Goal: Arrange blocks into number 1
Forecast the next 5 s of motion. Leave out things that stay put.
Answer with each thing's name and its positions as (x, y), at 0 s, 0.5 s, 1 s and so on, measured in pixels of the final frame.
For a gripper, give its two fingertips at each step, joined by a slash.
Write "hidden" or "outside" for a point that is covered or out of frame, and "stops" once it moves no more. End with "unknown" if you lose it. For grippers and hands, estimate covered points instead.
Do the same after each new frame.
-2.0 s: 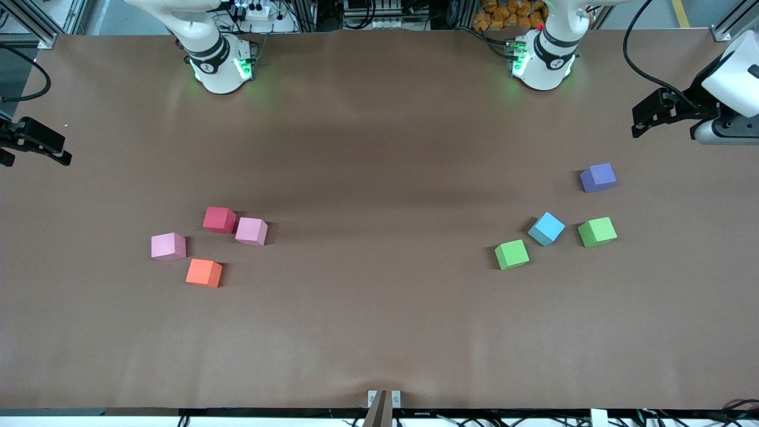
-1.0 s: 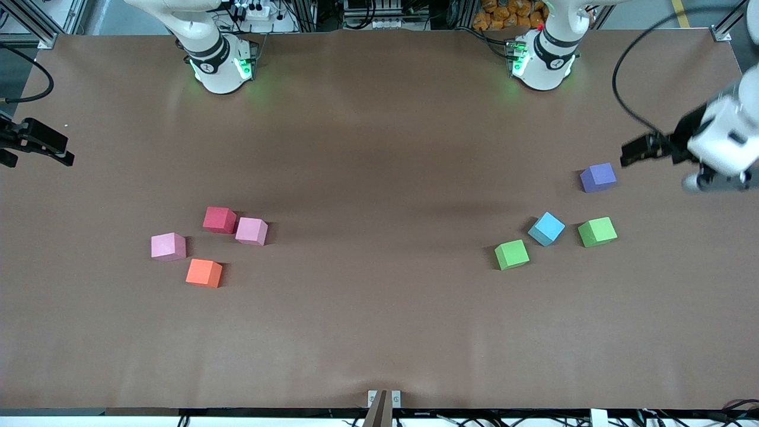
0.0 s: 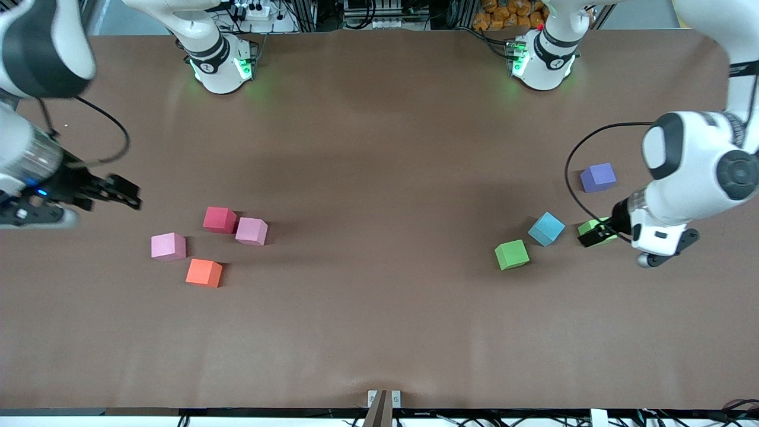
light blue cube: (547, 229) (547, 229) (547, 229) (547, 229) (547, 228) (533, 219) (463, 189) (434, 163) (406, 137) (385, 117) (384, 115)
robot's left gripper: (583, 241)/(611, 223) (558, 236)/(581, 216) (535, 236)/(557, 217) (535, 235)/(555, 216) (539, 233)/(553, 221) (526, 220)/(542, 210) (454, 187)/(471, 179) (403, 144)/(421, 139) (380, 113)/(397, 112) (376, 109)/(393, 109) (374, 107)/(391, 107)
robot's right gripper: (92, 206)/(137, 205) (152, 227)/(189, 232) (191, 231)/(226, 235) (213, 239)/(246, 242) (221, 239)/(253, 243) (230, 236)/(261, 239) (234, 232)/(265, 235) (237, 231)/(262, 233) (238, 231)/(260, 233) (238, 232)/(260, 234) (233, 236)/(256, 238)

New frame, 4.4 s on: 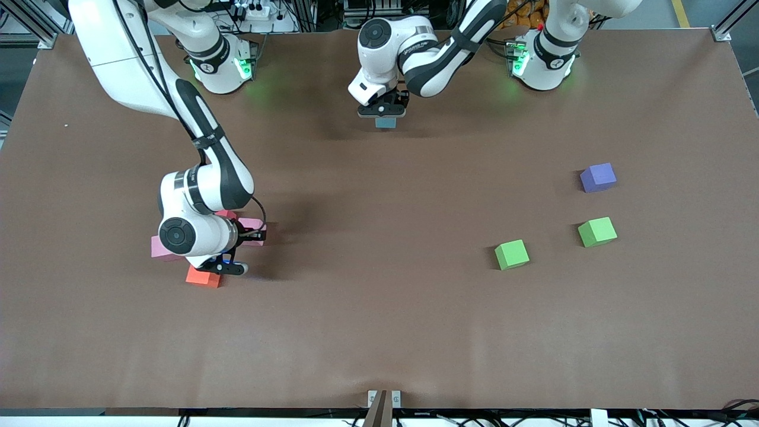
pink cube: (250, 231) (254, 231) (258, 231) (266, 229) (307, 205) (348, 180) (374, 158) (387, 138) (385, 135) stops
green cube: (512, 254) (512, 254) (512, 254) (512, 254) (512, 254) (512, 254) (512, 254) (512, 254) (511, 254) (509, 255) (490, 250)
robot's left gripper: (376, 111)/(393, 111) (375, 107)/(391, 108) (366, 103)/(394, 103) (369, 109)/(399, 105) (420, 172)/(450, 158) (474, 217)/(503, 201) (505, 245)/(533, 229) (505, 257)/(532, 241) (499, 261)/(526, 246) (499, 261)/(526, 247) (500, 258)/(518, 249)
robot's right gripper: (238, 232)/(260, 234) (236, 235)/(258, 237) (230, 236)/(254, 238) (249, 229)/(272, 232) (295, 211)/(317, 213) (347, 175)/(369, 178) (361, 153)/(382, 154) (377, 135)/(397, 135) (375, 128)/(395, 128) (372, 128)/(392, 128) (369, 127)/(398, 127)

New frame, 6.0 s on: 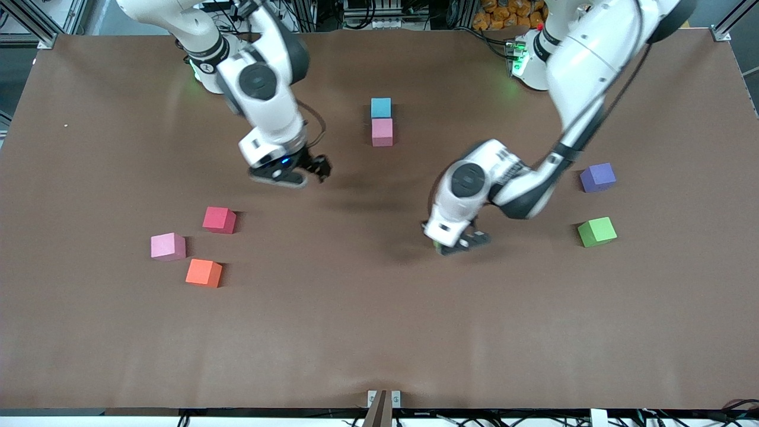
green cube: (446, 237) (407, 199) (387, 173) (383, 162) (382, 155) stops
red cube: (219, 219) (219, 219) (219, 219) (219, 219) (219, 219) (219, 219) (219, 220) (218, 222) (219, 223) (262, 217) (306, 208)
robot's left gripper: (432, 232)/(451, 227) (385, 192)/(404, 189) (375, 170)/(394, 167) (372, 160)/(392, 157) (373, 153)/(392, 151) (373, 151)/(392, 149) (369, 147)/(390, 145) (363, 151)/(392, 147) (402, 195)/(432, 183) (493, 241)/(520, 222) (563, 251)/(592, 235)
robot's right gripper: (287, 175)/(319, 181) (206, 213)/(240, 215) (177, 230)/(211, 230) (186, 235)/(218, 234) (194, 223)/(224, 223) (199, 219)/(229, 219) (210, 215)/(236, 215) (214, 214)/(235, 214) (210, 217)/(231, 217) (242, 216)/(264, 214) (302, 197)/(325, 196)

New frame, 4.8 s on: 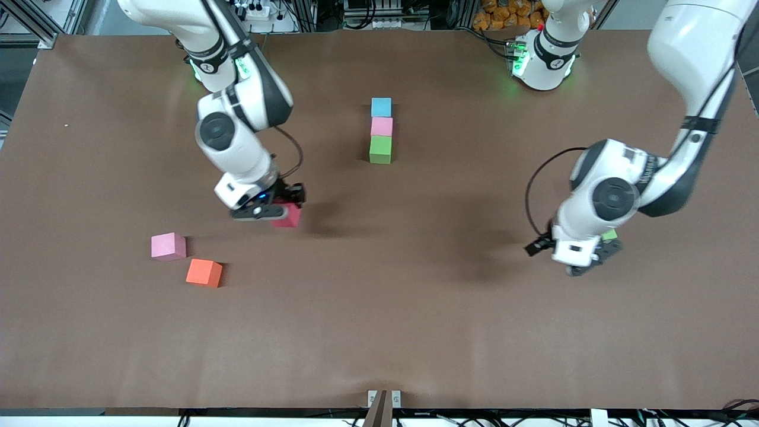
red cube: (285, 213) (329, 203) (360, 195) (378, 187) (381, 178) (380, 174) stops
green cube: (598, 231) (598, 231) (598, 231) (597, 232) (597, 232) (602, 235) (594, 240) (564, 243) (527, 241) (492, 240) (458, 233)
robot's left gripper: (533, 250)/(561, 231) (585, 248)/(614, 233) (583, 238)/(613, 227) (588, 236)/(618, 226) (581, 236)/(611, 227) (591, 235)/(611, 230) (585, 243)/(605, 239) (553, 244)/(573, 239) (512, 243)/(532, 238) (486, 242)/(506, 237) (431, 230)/(450, 223)
robot's right gripper: (275, 207)/(298, 205) (320, 196)/(343, 195) (355, 191)/(377, 189) (370, 176)/(392, 174) (373, 168)/(394, 166) (369, 167)/(390, 165) (370, 165)/(390, 163) (369, 164)/(390, 162) (365, 162)/(394, 160) (327, 172)/(359, 170) (243, 206)/(278, 207)

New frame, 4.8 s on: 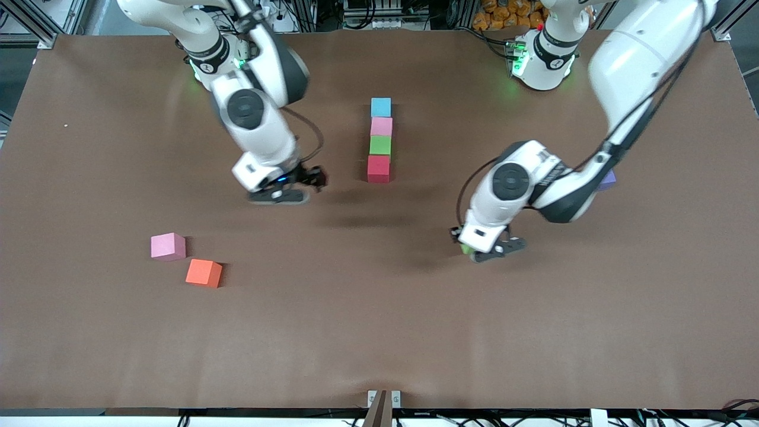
green cube: (472, 240) (442, 226) (412, 212) (388, 200) (379, 195) (378, 193) (378, 191) stops
robot's left gripper: (460, 241)/(480, 234) (408, 217)/(427, 211) (394, 211)/(414, 209) (373, 200)/(392, 199) (369, 194)/(388, 194) (368, 194)/(386, 193) (367, 191)/(386, 191) (367, 188)/(391, 187) (367, 197)/(398, 192) (439, 237)/(475, 223) (527, 227)/(568, 215)
robot's right gripper: (284, 189)/(317, 189) (199, 221)/(235, 222) (128, 227)/(170, 227) (58, 197)/(107, 192) (37, 179)/(88, 175) (38, 179)/(88, 174) (33, 178)/(84, 174) stops

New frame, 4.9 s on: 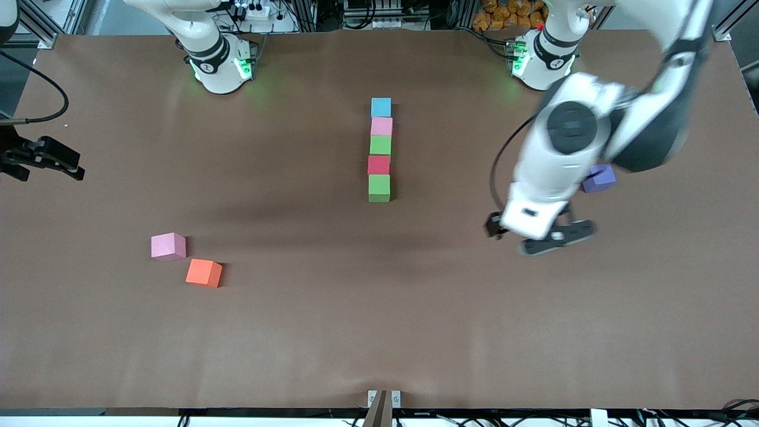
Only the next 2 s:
robot's left gripper: (497, 237)/(536, 223) (559, 198)/(601, 185) (599, 181)/(644, 172) (621, 157)/(672, 152) (627, 139)/(680, 138)

